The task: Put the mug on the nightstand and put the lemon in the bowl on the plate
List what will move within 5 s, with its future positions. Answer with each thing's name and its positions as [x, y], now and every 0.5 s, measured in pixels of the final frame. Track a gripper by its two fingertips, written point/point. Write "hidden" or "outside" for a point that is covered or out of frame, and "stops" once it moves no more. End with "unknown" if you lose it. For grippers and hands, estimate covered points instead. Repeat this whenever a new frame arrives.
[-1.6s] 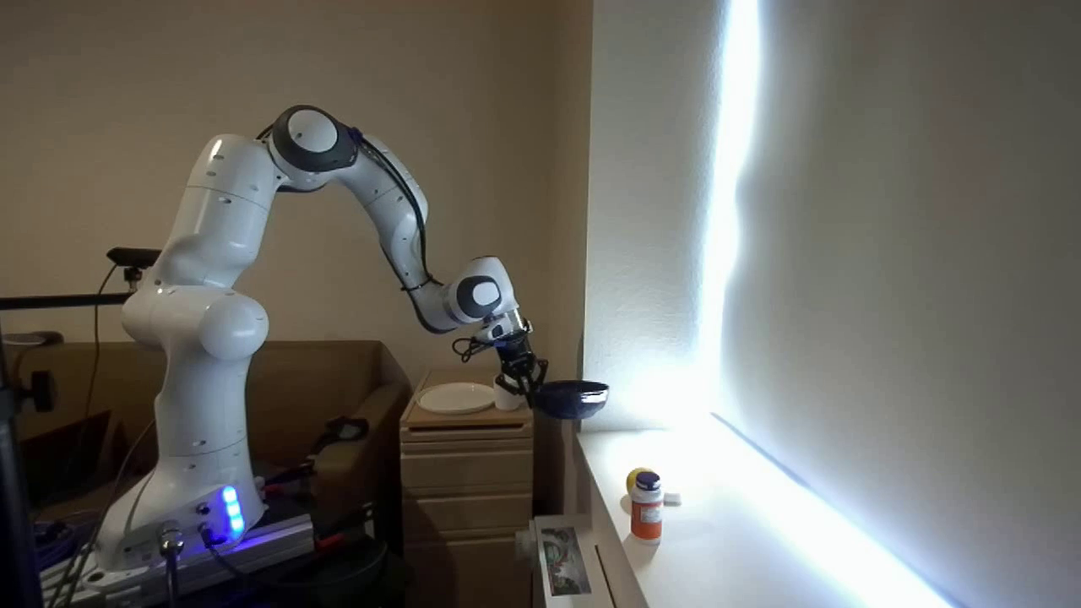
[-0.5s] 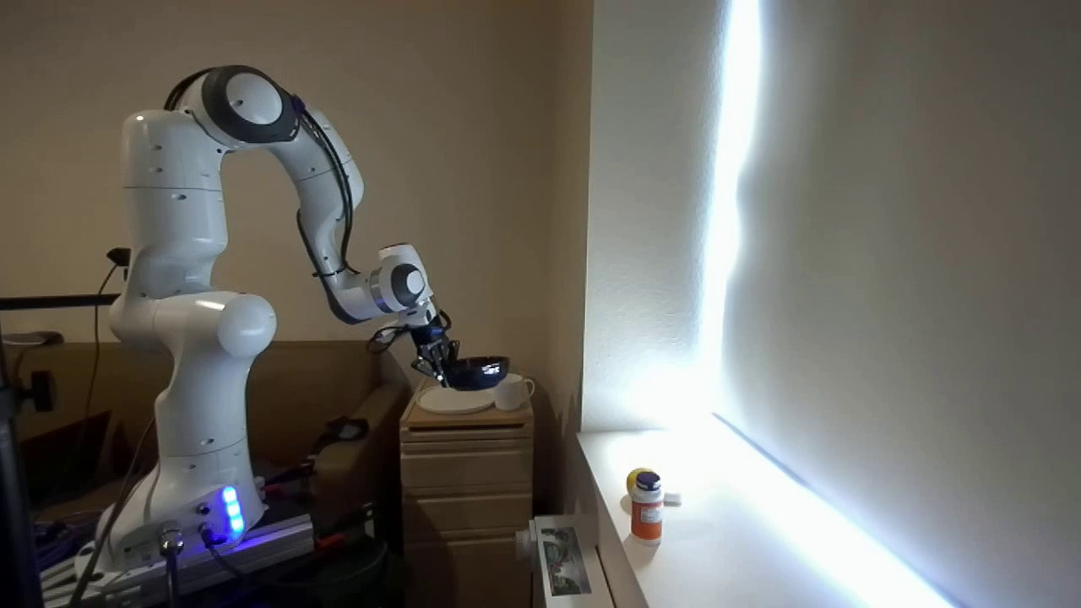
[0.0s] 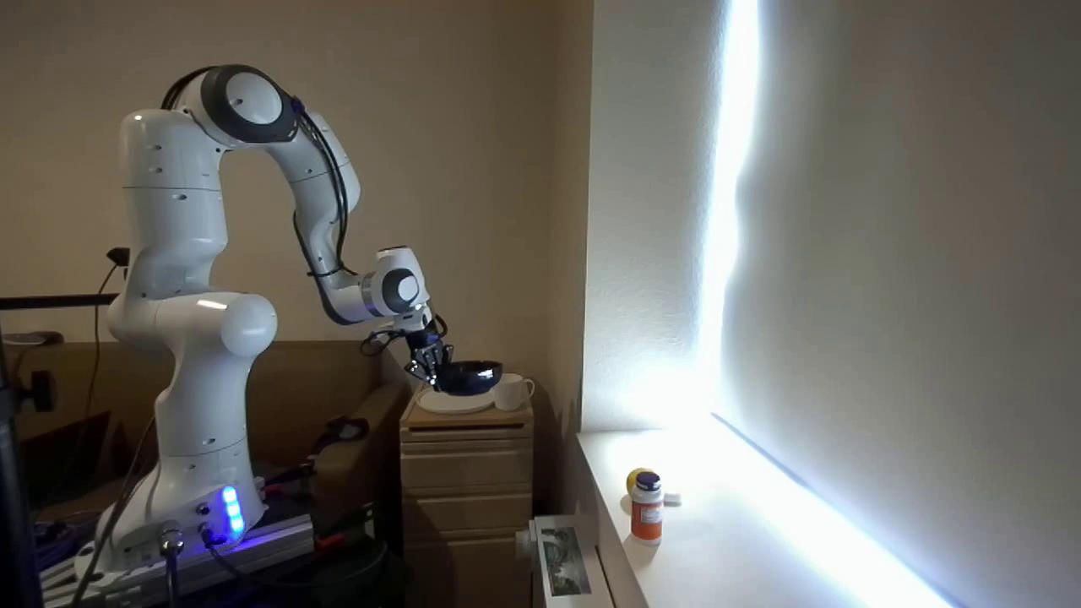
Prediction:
dark blue bowl: [468, 378] [456, 378] [444, 378] [435, 378] [437, 377] [438, 384] [441, 388] [444, 388] stops
gripper: [439, 389]/[442, 387] [418, 383]/[420, 381] [414, 380]/[416, 379] [419, 387]/[420, 386] [420, 389]/[422, 387] [417, 395]/[419, 393] [427, 396]/[429, 394] [428, 401]/[430, 399] [433, 399]/[435, 397] [436, 399]/[438, 397] [422, 406]/[433, 398]

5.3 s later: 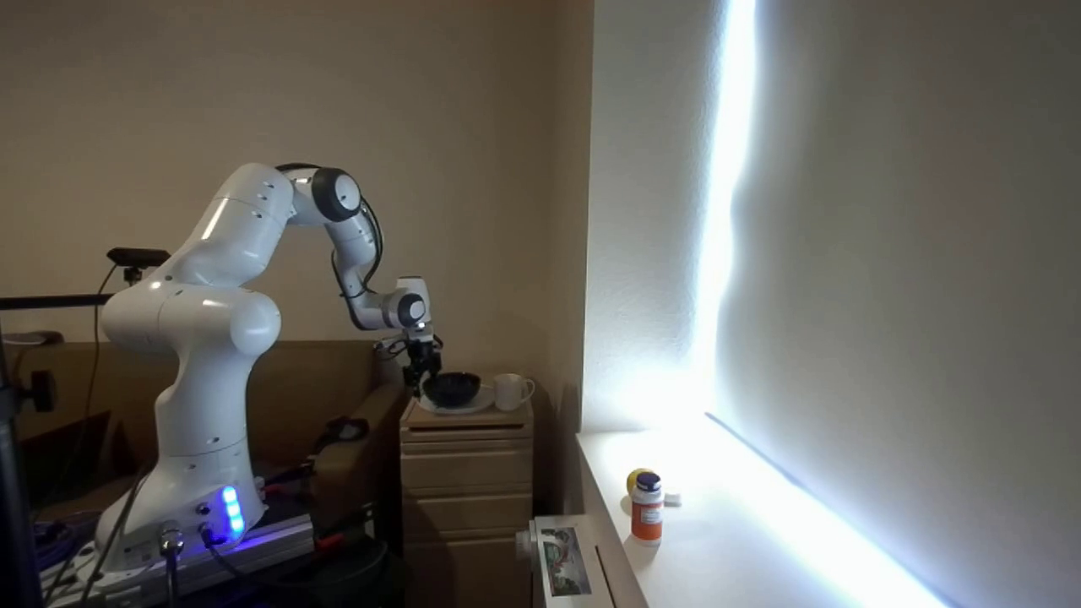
gripper: [419, 396]/[434, 386] [414, 362]/[434, 351] [396, 351]/[429, 344] [396, 356]/[431, 348] [438, 418]/[477, 413] [454, 436]/[493, 433] [484, 451]/[525, 453] [519, 449]/[556, 461] [538, 434]/[567, 451] [598, 429]/[616, 454] [606, 441]/[621, 467]

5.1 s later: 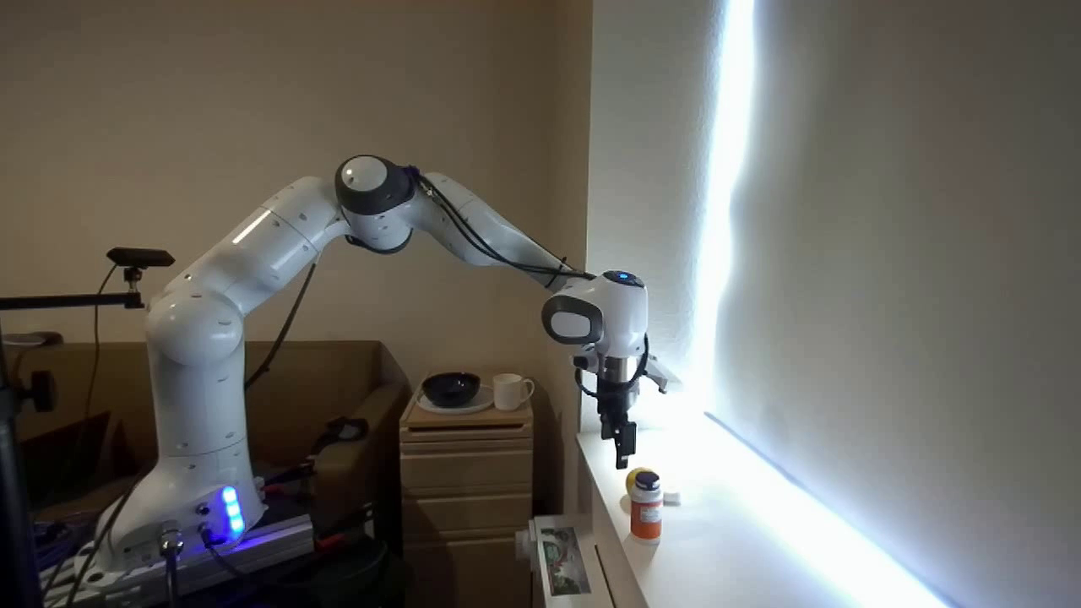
gripper: [607, 441]/[622, 467] [619, 448]/[633, 474] [622, 455]/[634, 482] [627, 460]/[636, 489] [619, 446]/[628, 473] [620, 445]/[632, 464] [623, 451]/[636, 470] [629, 454]/[640, 477] [626, 454]/[637, 478] [624, 466]/[635, 491] [623, 471]/[634, 495]

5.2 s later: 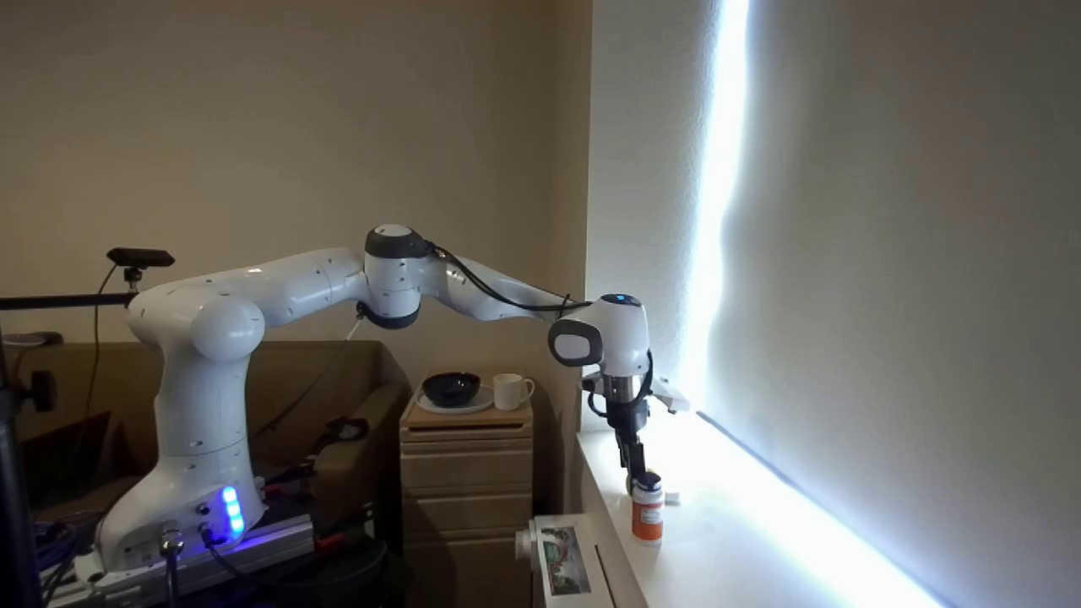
yellow lemon: [642, 485] [642, 485] [643, 485] [644, 485] [629, 479] [608, 470] [551, 451] [505, 443] [502, 434] [491, 404] [477, 387]
gripper: [625, 469]/[636, 492] [629, 465]/[642, 487] [631, 475]/[642, 499] [640, 472]/[650, 496] [640, 475]/[649, 494] [604, 460]/[617, 480] [541, 441]/[562, 460] [496, 427]/[518, 452] [492, 427]/[521, 443] [473, 395]/[505, 394] [472, 389]/[503, 388]

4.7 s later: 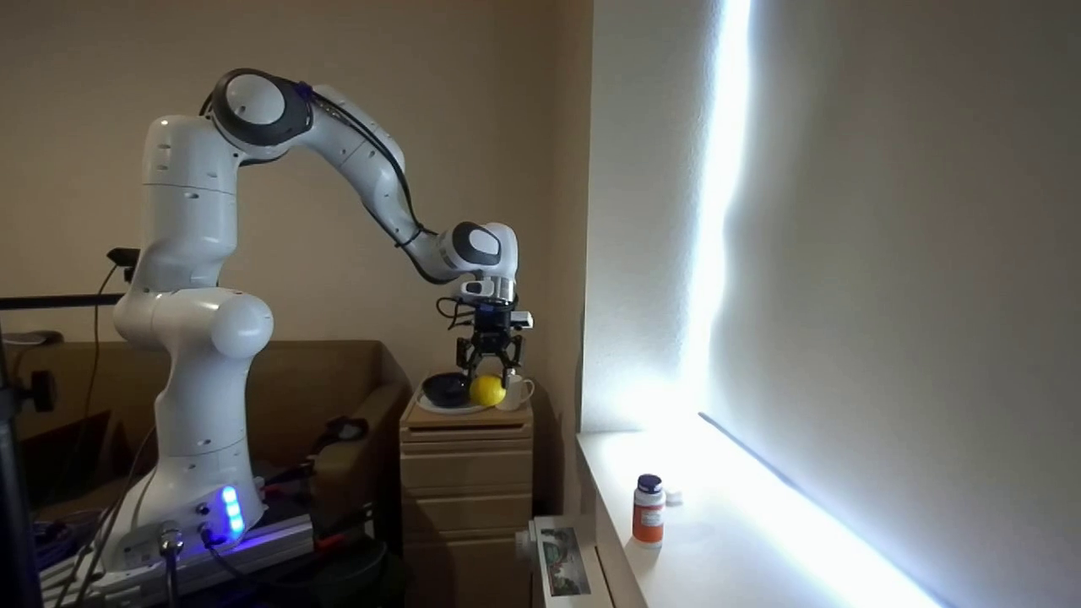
yellow lemon: [486, 390] [469, 384] [446, 353] [432, 351] [429, 345] [433, 343] [443, 353] [446, 359] [449, 373] [453, 384] [454, 387]
gripper: [473, 388]/[505, 387] [457, 383]/[488, 381] [425, 350]/[451, 344] [423, 353]/[448, 349] [420, 349]/[441, 343] [423, 347]/[444, 341] [434, 355]/[455, 352] [438, 364]/[459, 361] [441, 374]/[461, 371] [444, 384]/[464, 380] [444, 389]/[468, 384]

